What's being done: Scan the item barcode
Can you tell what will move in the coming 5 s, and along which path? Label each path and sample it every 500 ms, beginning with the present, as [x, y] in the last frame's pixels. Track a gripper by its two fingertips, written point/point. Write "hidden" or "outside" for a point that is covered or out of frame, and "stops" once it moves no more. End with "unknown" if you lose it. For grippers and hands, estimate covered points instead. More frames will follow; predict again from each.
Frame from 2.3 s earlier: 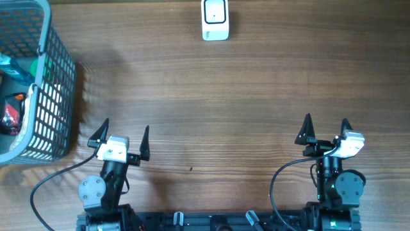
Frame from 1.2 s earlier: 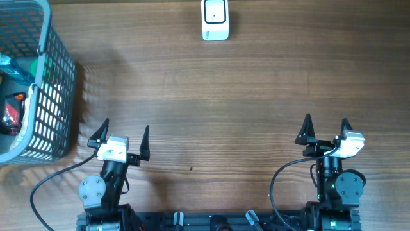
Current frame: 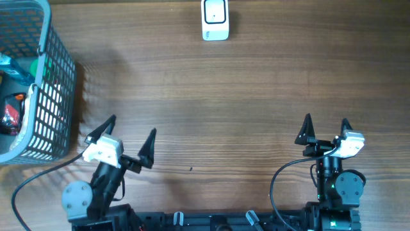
robot's left gripper: [117, 116]/[153, 130] [112, 81]/[143, 88] [47, 60]/[84, 42] outside outside outside outside/[0, 37] outside/[6, 50] [0, 67]/[6, 54] outside outside

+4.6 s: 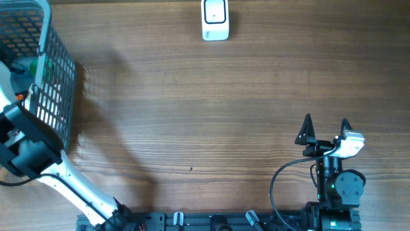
blue mouthwash bottle: [9, 68] [12, 70] [27, 53] [45, 31] [63, 10] [119, 39] [175, 68] [191, 87] [188, 86] stops
robot's left gripper: outside outside outside outside [48, 6]/outside [137, 28]/[146, 23] [177, 57]/[186, 56] [185, 77]/[194, 77] [182, 76]/[195, 77] [167, 59]/[198, 61] outside

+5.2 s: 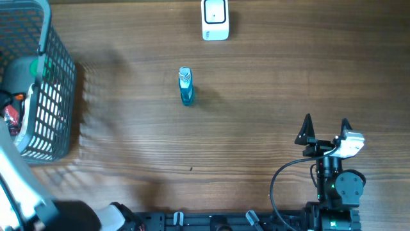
jar with green lid: [43, 69] [43, 69] [43, 69] [43, 69] [43, 69] [43, 69] [42, 69] [37, 66] [27, 59] [23, 46] [71, 41]
robot's left gripper: outside outside/[5, 30] [19, 70]/[36, 42] [32, 77]/[48, 52] [41, 77]/[57, 54] [40, 78]/[56, 59] [43, 80]/[58, 61] [45, 80]/[57, 65] [12, 64]/[24, 46] outside/[8, 28] [58, 40]/[77, 22]

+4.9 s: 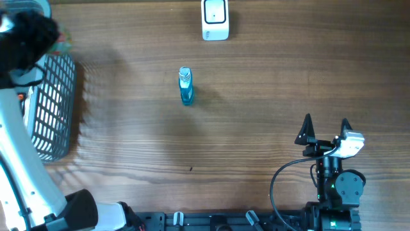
jar with green lid: [58, 42] [115, 44] [133, 62] [144, 86] [145, 96] stops
robot's left gripper: [39, 44]/[57, 24] [98, 44]/[118, 29] [120, 64]/[134, 48] [134, 92]/[145, 78] [135, 101]/[149, 84] [133, 105]/[152, 82] [93, 54]/[122, 25] outside outside/[7, 72] outside/[24, 96] [4, 106]/[25, 99]

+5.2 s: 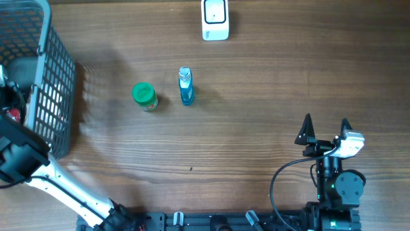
red and black packet: [13, 112] [16, 108] [11, 91] [20, 56] [112, 53] [219, 88] [229, 111] [223, 122] stops
robot's left gripper: [8, 106]/[25, 101] [17, 102]/[17, 102] [24, 92]/[24, 92] outside [129, 31]/[129, 31] [249, 79]/[250, 79] [234, 114]/[234, 114] [218, 94]/[243, 114] outside/[33, 4] outside/[6, 54] [22, 95]/[48, 84]

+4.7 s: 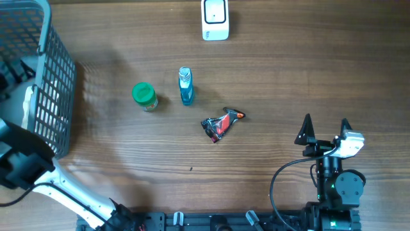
white snack pouch: [29, 116] [29, 116] [29, 116] [28, 114] hidden hidden hidden hidden [8, 82] [22, 91] [29, 95]
robot's left gripper: [10, 92]/[36, 74] [24, 96]/[50, 86] [40, 105]/[67, 98] [6, 123]/[41, 113] [6, 140]/[36, 122] [11, 143]/[42, 128] [26, 137]/[39, 129] [38, 127]/[38, 127] [3, 76]/[3, 76] outside outside/[7, 56]

